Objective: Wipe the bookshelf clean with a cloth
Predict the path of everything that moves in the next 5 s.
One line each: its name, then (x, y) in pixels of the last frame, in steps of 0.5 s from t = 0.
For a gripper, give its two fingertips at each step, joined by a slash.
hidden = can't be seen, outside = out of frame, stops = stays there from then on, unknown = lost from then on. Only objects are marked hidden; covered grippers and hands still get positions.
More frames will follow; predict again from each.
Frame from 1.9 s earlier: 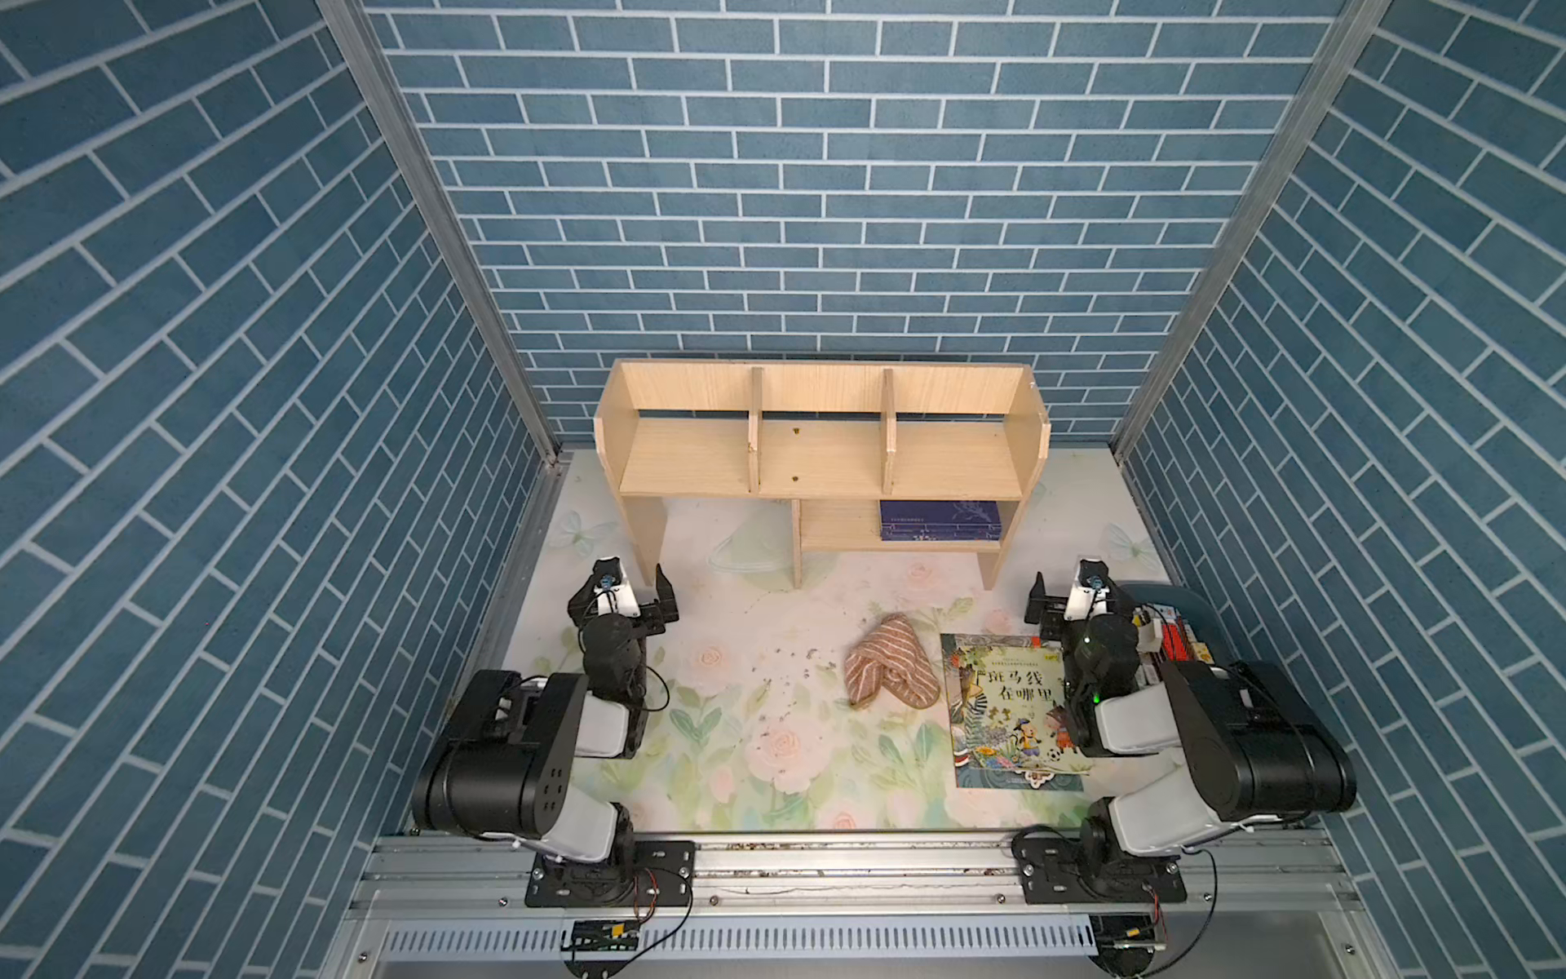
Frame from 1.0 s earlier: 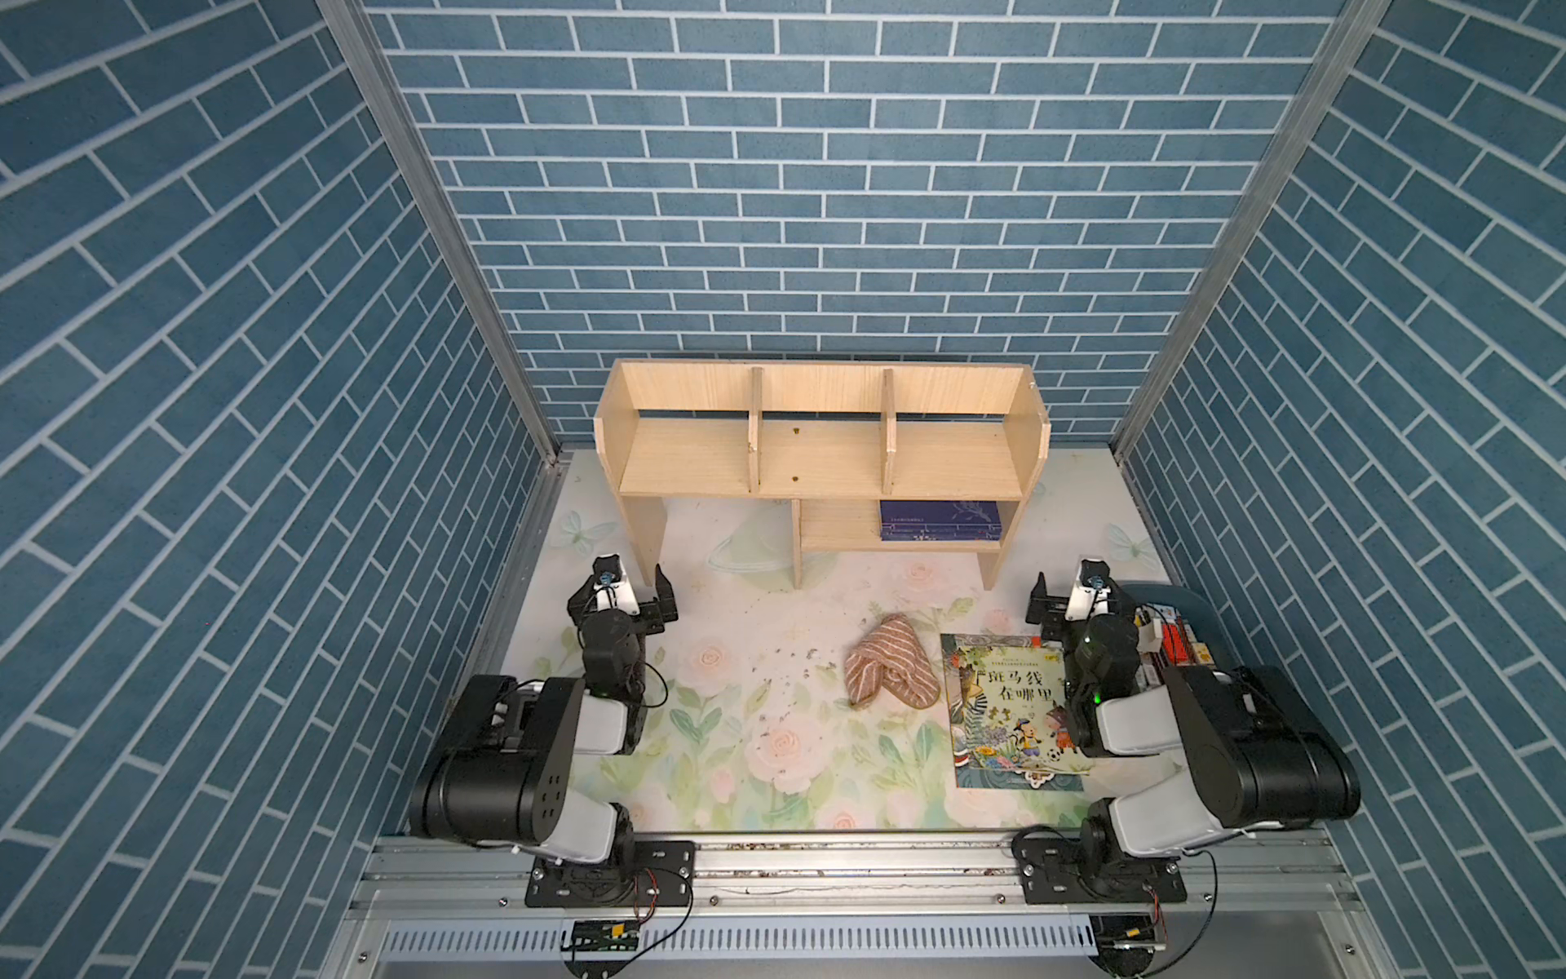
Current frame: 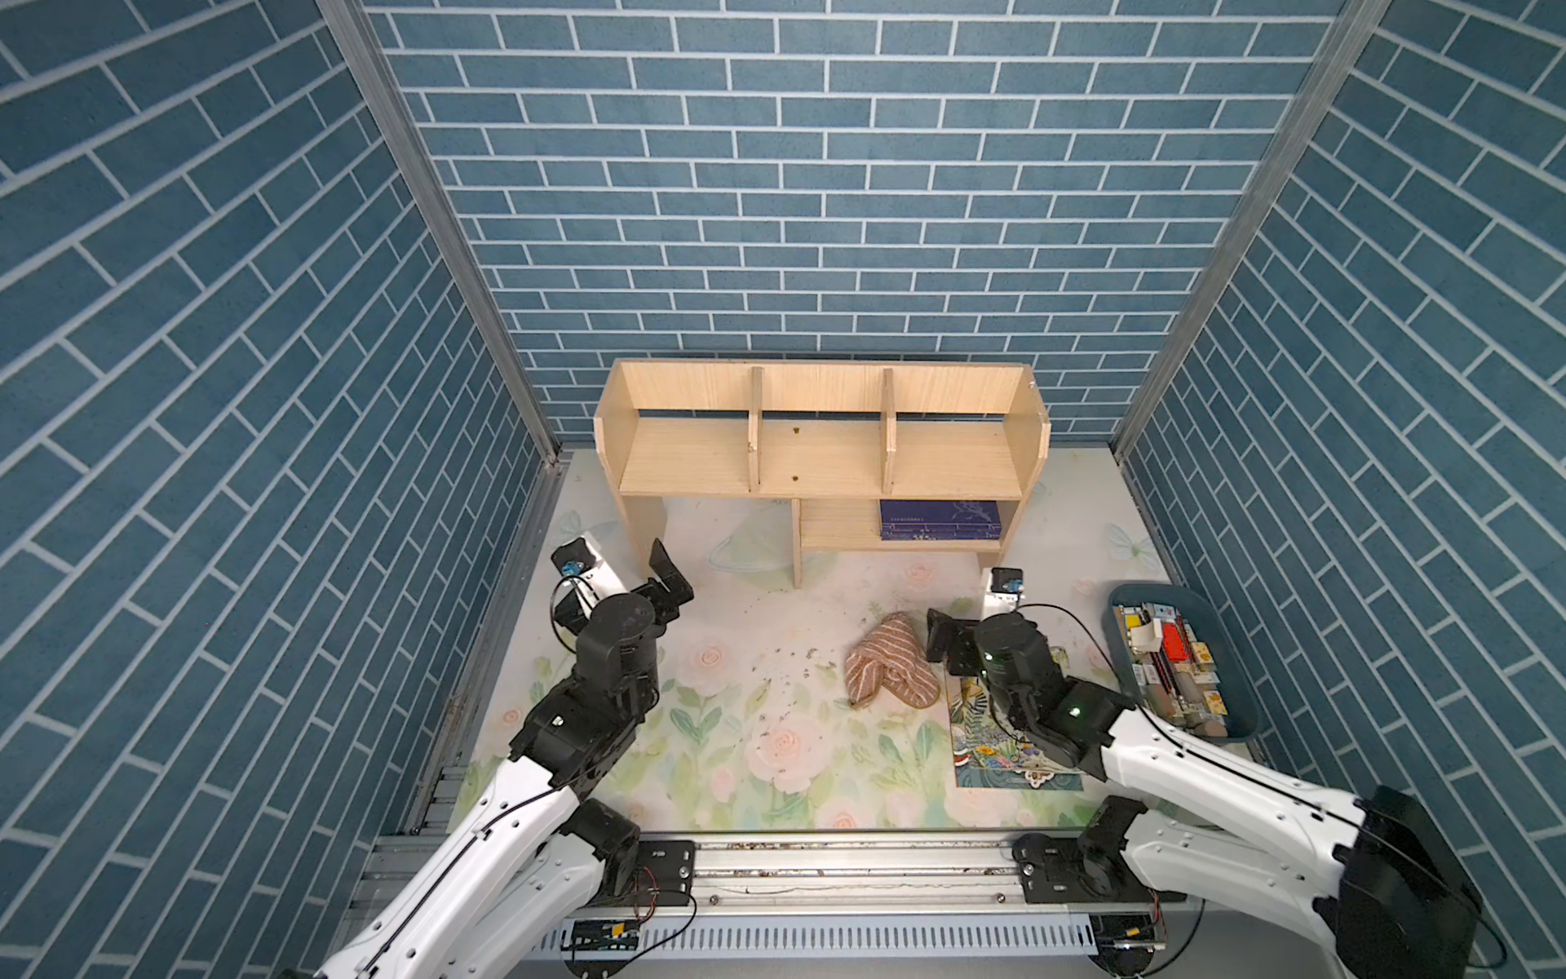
striped brown cloth: (891, 663) (891, 663) (891, 658) (815, 524) (796, 554) (807, 538) (852, 526) (931, 511) (881, 505) (892, 512) (989, 549)
robot's left gripper: (592, 575)/(660, 544) (618, 545)/(688, 525) (598, 507)/(670, 480) (563, 450)/(628, 415) (595, 469)/(641, 449) (602, 460)/(620, 453) stops
robot's right gripper: (929, 614)/(990, 618) (852, 668)/(906, 664) (882, 666)/(885, 666) (814, 518)/(818, 518) (801, 583)/(804, 582) (816, 522)/(819, 521) (824, 552)/(828, 552) (989, 510)/(992, 511) (854, 495)/(858, 495) (878, 523)/(882, 522) (1030, 536)/(1033, 537)

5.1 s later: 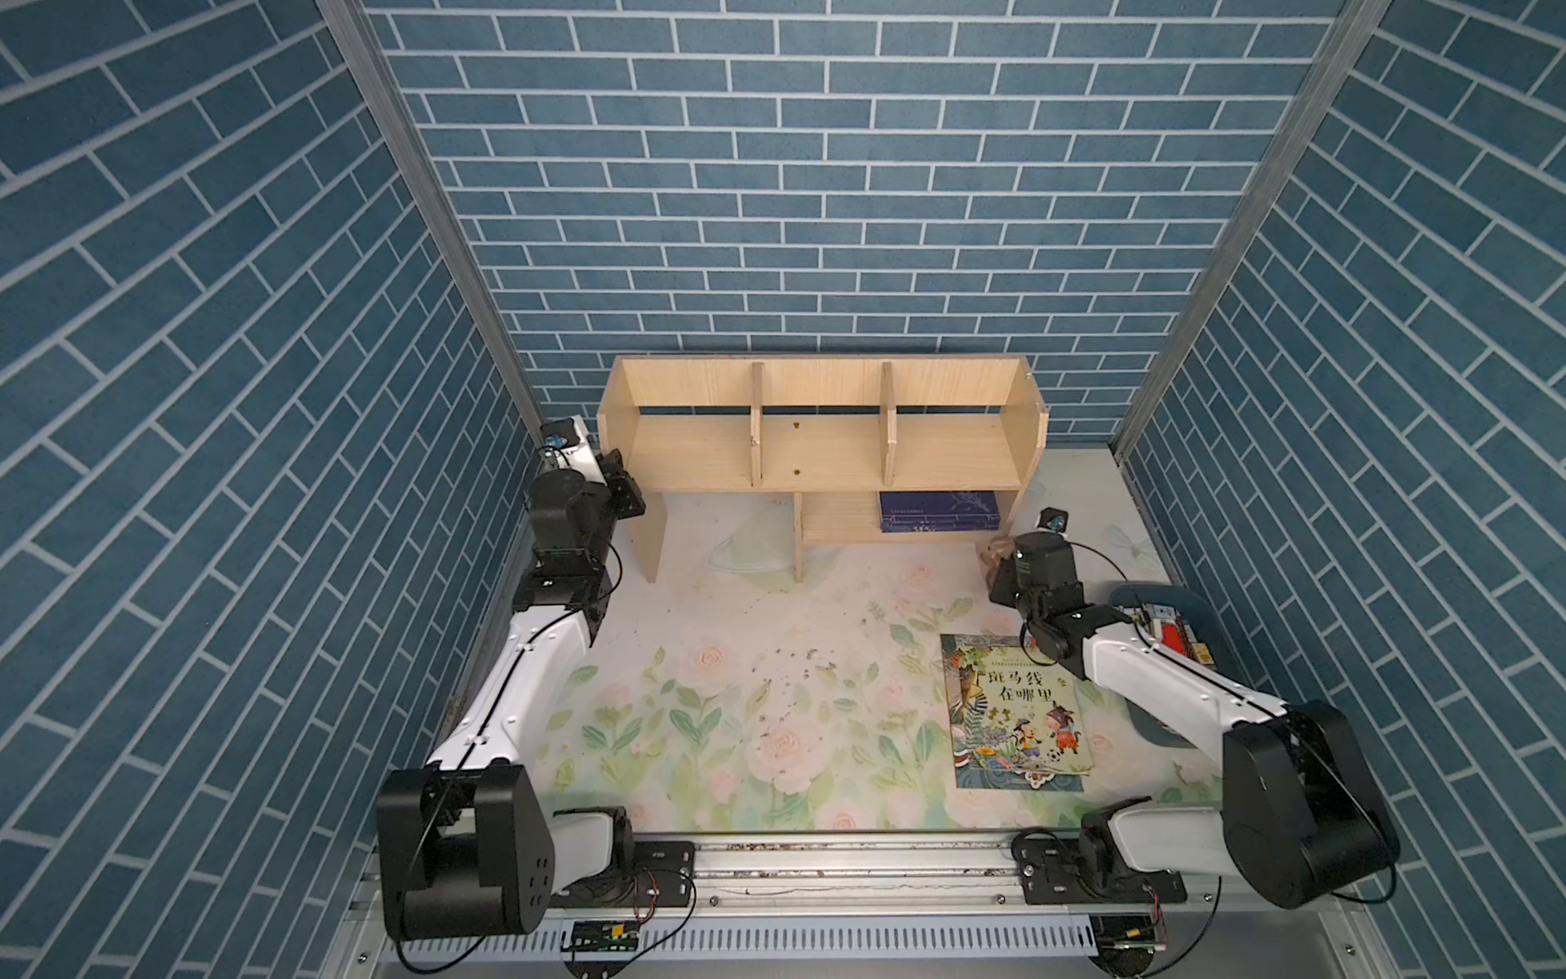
striped brown cloth: (1001, 558) (908, 551) (803, 514) (796, 537) (809, 533) (854, 580) (984, 514) (856, 489) (725, 512) (649, 531) (651, 559)
robot's right gripper: (1016, 565)/(1020, 566) (912, 547)/(915, 548) (804, 500)/(808, 500) (802, 561)/(805, 561) (802, 508)/(806, 507) (859, 580)/(862, 580) (988, 510)/(991, 511) (857, 485)/(861, 485) (719, 494)/(723, 493) (638, 524)/(641, 523) (646, 551)/(649, 550)

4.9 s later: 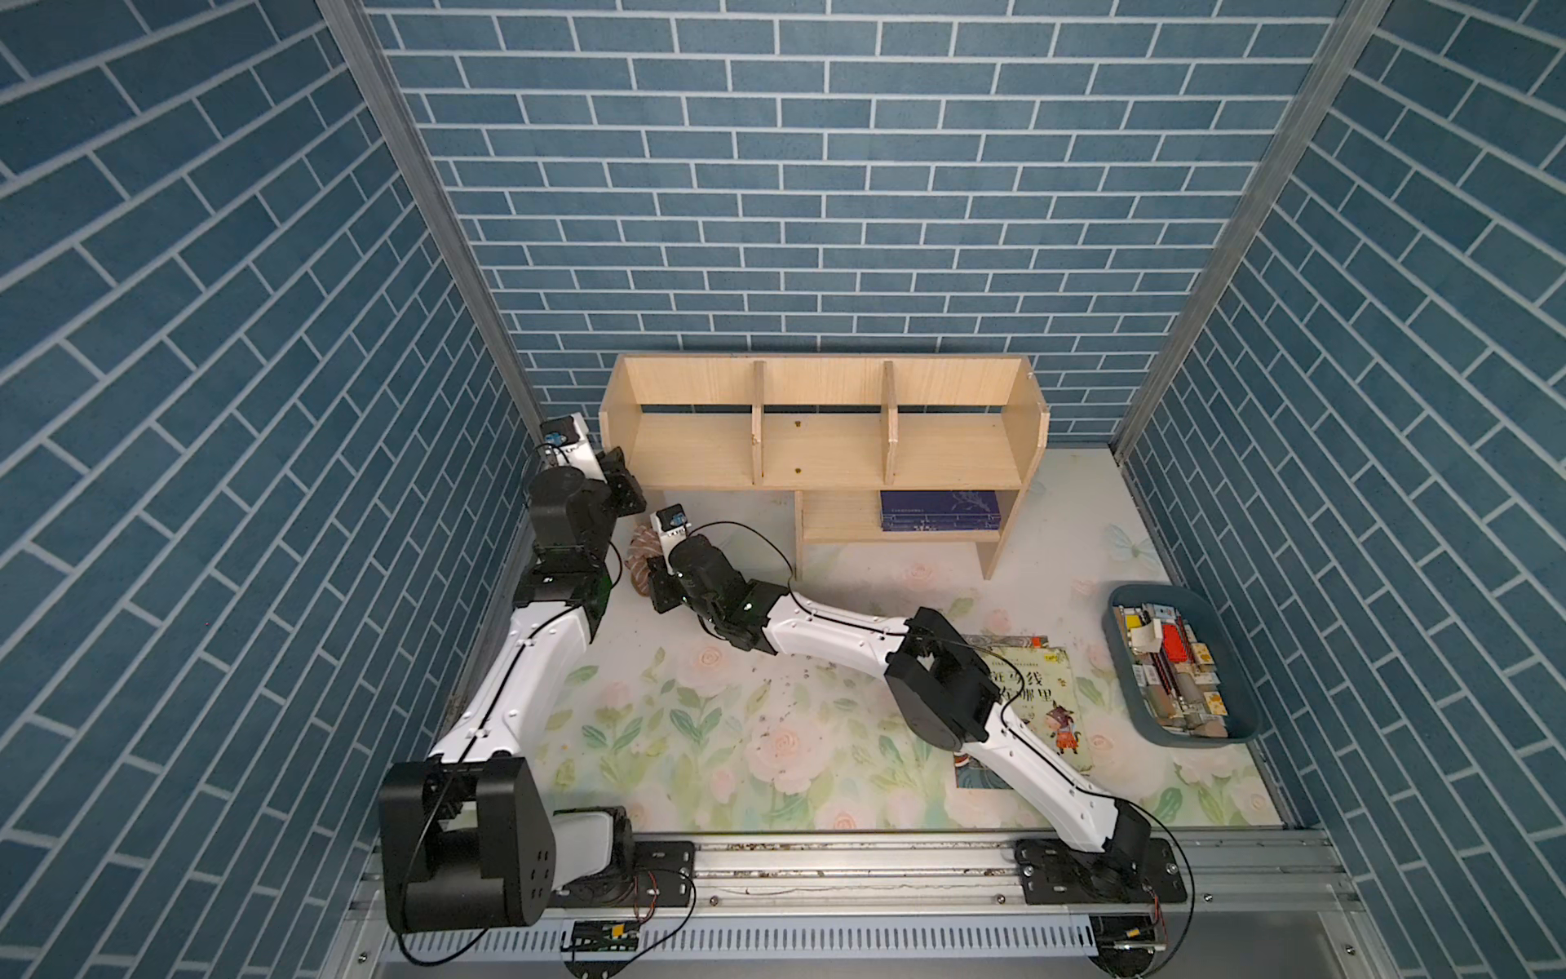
striped brown cloth: (651, 560) (651, 552) (671, 534) (790, 501) (765, 508) (730, 556) (789, 541) (799, 524) (810, 532) (900, 510) (955, 442)
robot's right gripper: (646, 559)/(649, 557) (640, 511)/(643, 510) (666, 542)/(669, 541) (794, 481)/(798, 481) (785, 511)/(789, 510) (698, 573)/(702, 572) (814, 512)/(817, 511) (799, 546)/(803, 546) (811, 541)/(814, 541) (895, 538)/(899, 538) (986, 437)/(990, 438)

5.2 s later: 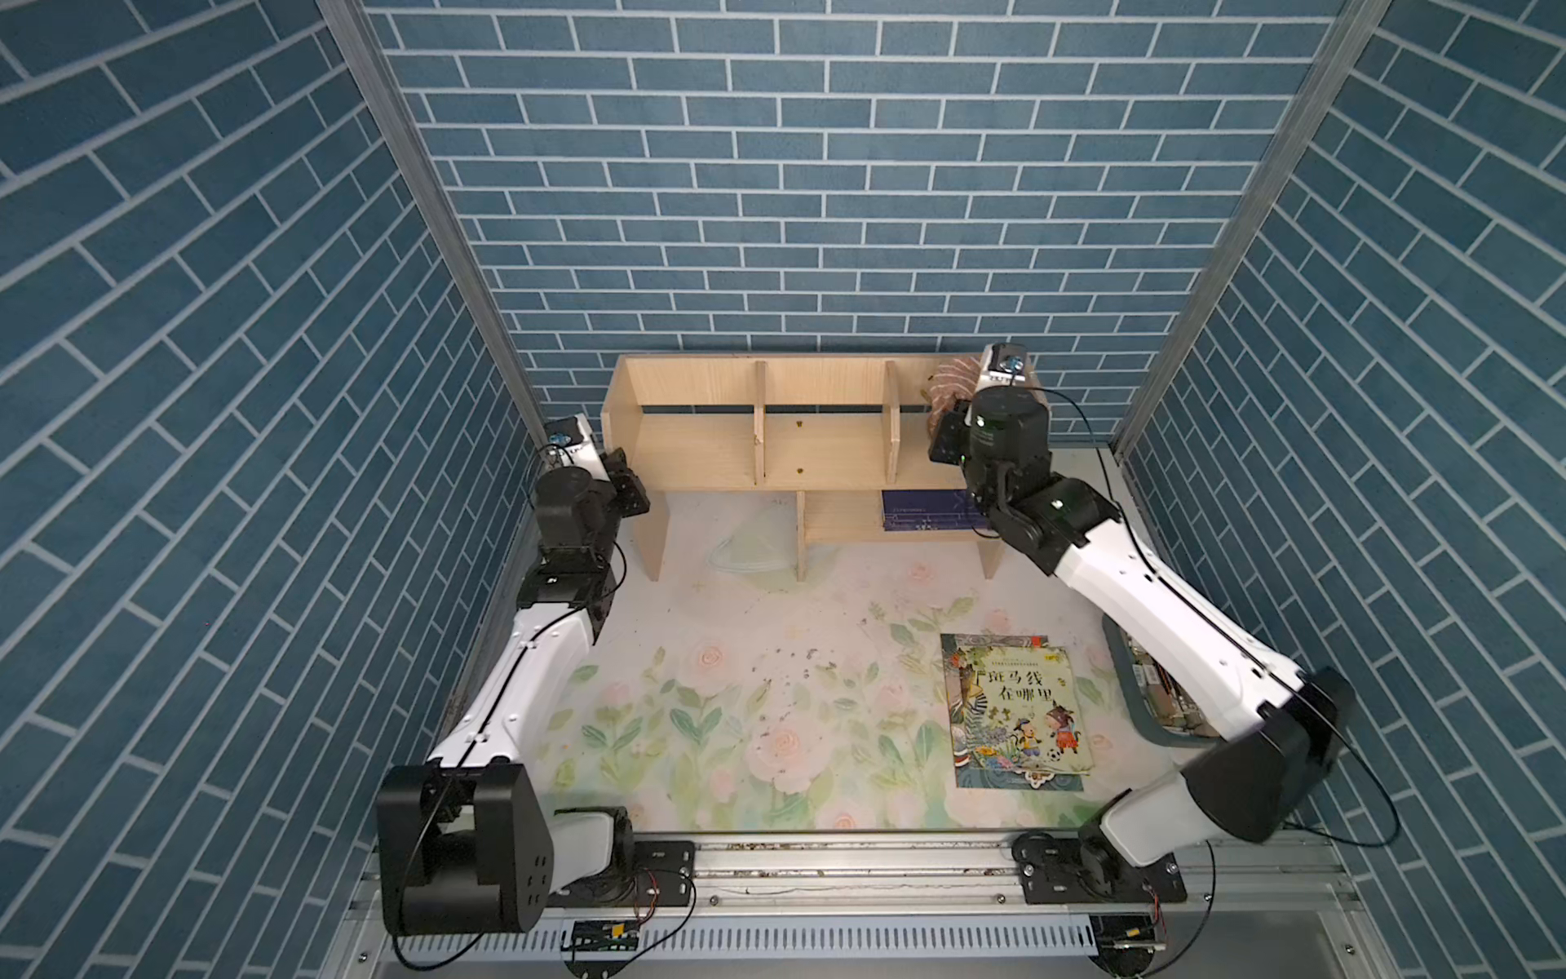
striped brown cloth: (957, 394) (934, 427) (938, 430) (943, 417) (932, 433) (925, 386) (969, 353) (1039, 366) (1057, 361) (994, 326) (927, 326)
robot's right gripper: (960, 403)/(964, 404) (932, 442)/(961, 445) (965, 444)/(966, 444) (937, 412)/(939, 412) (962, 456)/(964, 456) (920, 410)/(922, 410) (907, 333)/(909, 333) (1001, 353)/(1003, 353) (1074, 391)/(1077, 391) (1019, 346)/(1022, 346) (906, 339)/(908, 339)

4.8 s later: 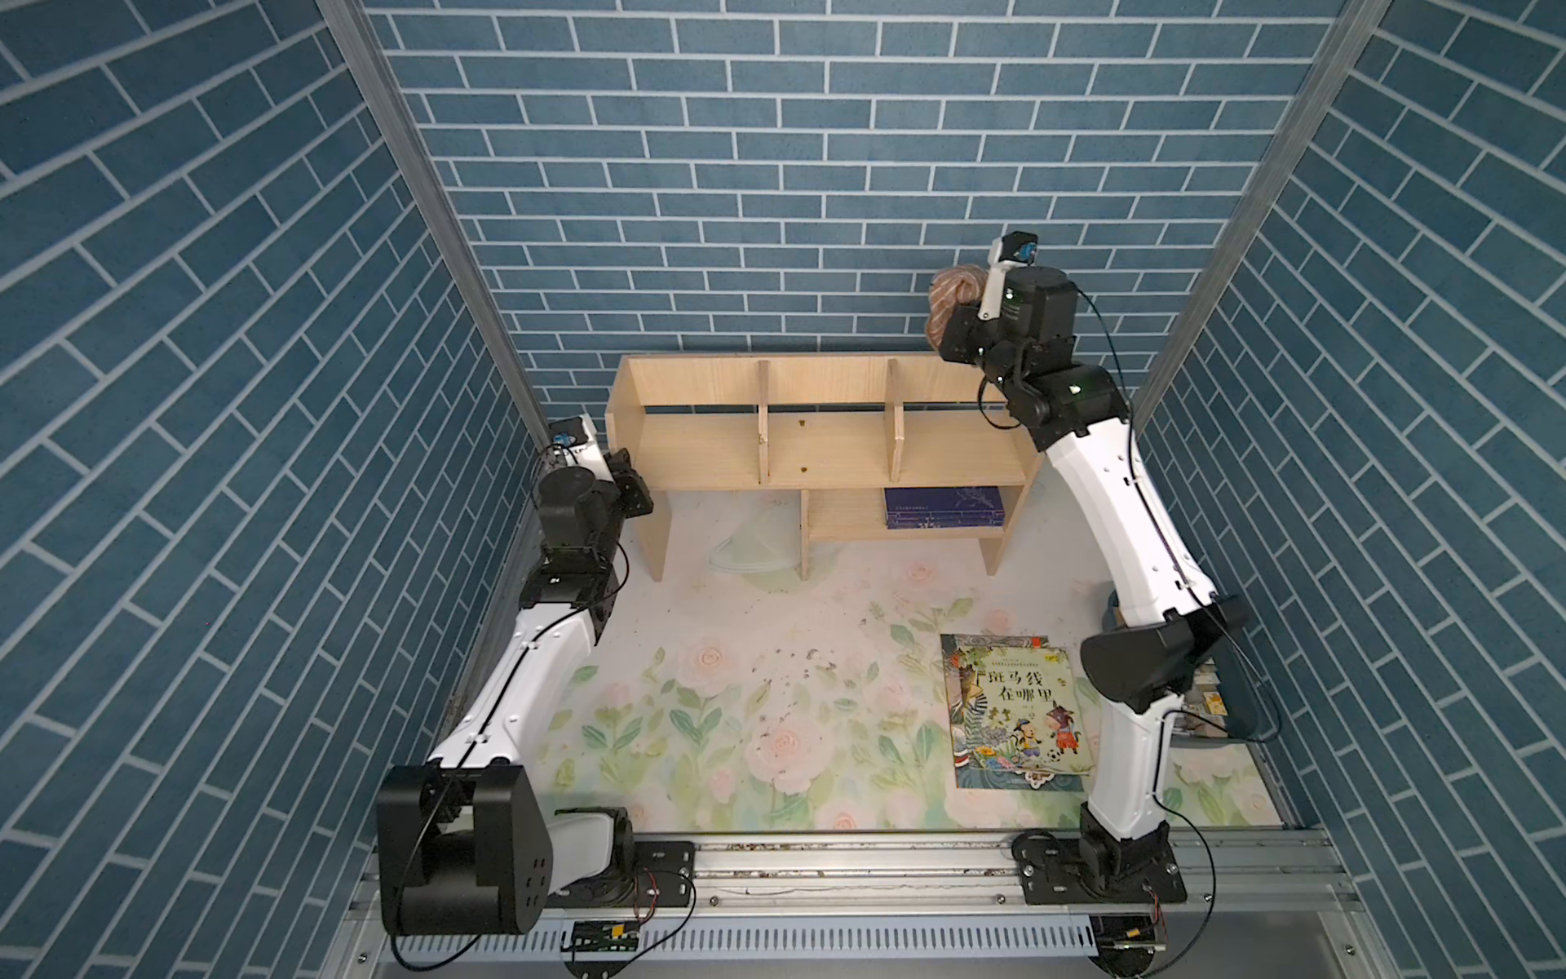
striped brown cloth: (957, 306) (883, 357) (856, 377) (848, 380) (839, 382) (839, 387) (867, 406) (867, 435) (857, 435) (847, 434) (828, 434)
robot's left gripper: (618, 455)/(630, 453) (618, 455)/(630, 453) (618, 455)/(630, 453) (618, 455)/(630, 453) (619, 455)/(630, 453) (619, 455)/(630, 453) (618, 455)/(630, 453) (619, 455)/(630, 453) (617, 456)/(637, 452) (576, 446)/(644, 426) (789, 455)/(833, 501)
robot's right gripper: (956, 308)/(958, 309) (891, 370)/(893, 369) (868, 385)/(870, 384) (836, 364)/(839, 364) (800, 378)/(802, 377) (855, 385)/(858, 384) (873, 411)/(876, 411) (874, 446)/(877, 445) (873, 465)/(875, 465) (873, 435)/(876, 435) (836, 439)/(837, 438)

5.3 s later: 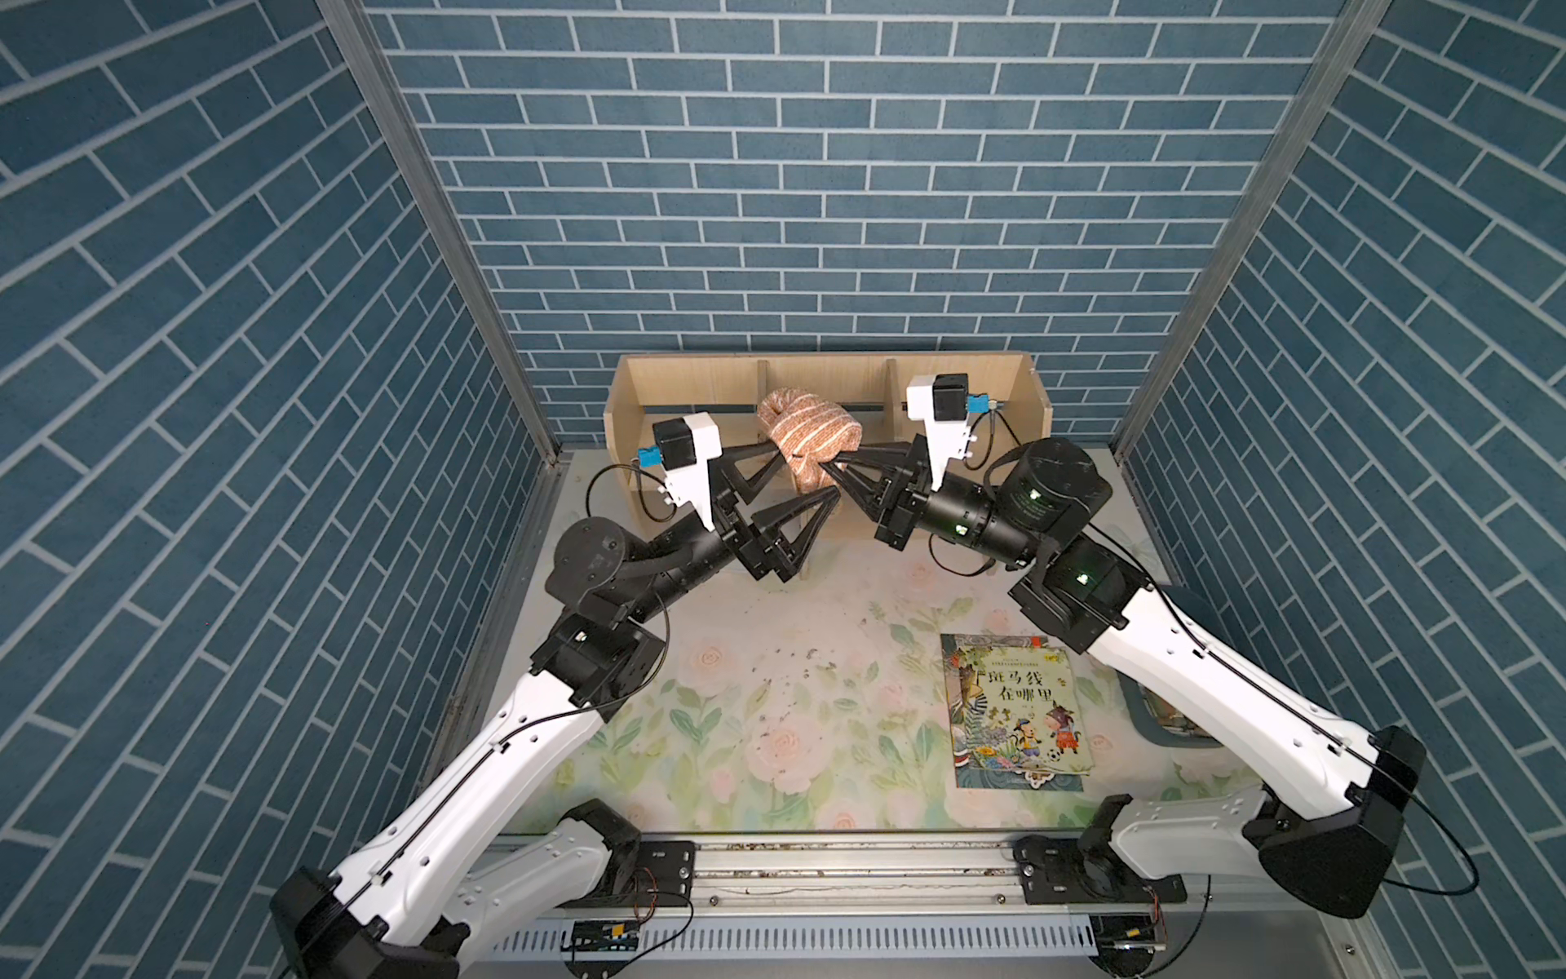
striped brown cloth: (807, 436) (805, 459) (815, 467) (822, 434) (804, 377) (771, 366) (734, 366) (697, 365) (695, 363) (695, 360) (707, 350)
robot's left gripper: (793, 442)/(835, 490) (760, 424)/(812, 456) (811, 450)/(821, 460) (814, 418)/(817, 421) (799, 348)/(804, 348) (754, 352)/(760, 352) (771, 317)/(776, 317) (658, 321)/(663, 320) (603, 335)/(608, 333) (719, 337)/(723, 336) (660, 330)/(665, 329)
robot's right gripper: (822, 455)/(823, 453) (816, 472)/(817, 470) (819, 481)/(820, 479) (852, 479)/(888, 460) (1016, 443)/(1073, 453) (982, 488)/(1026, 489) (955, 496)/(996, 494) stops

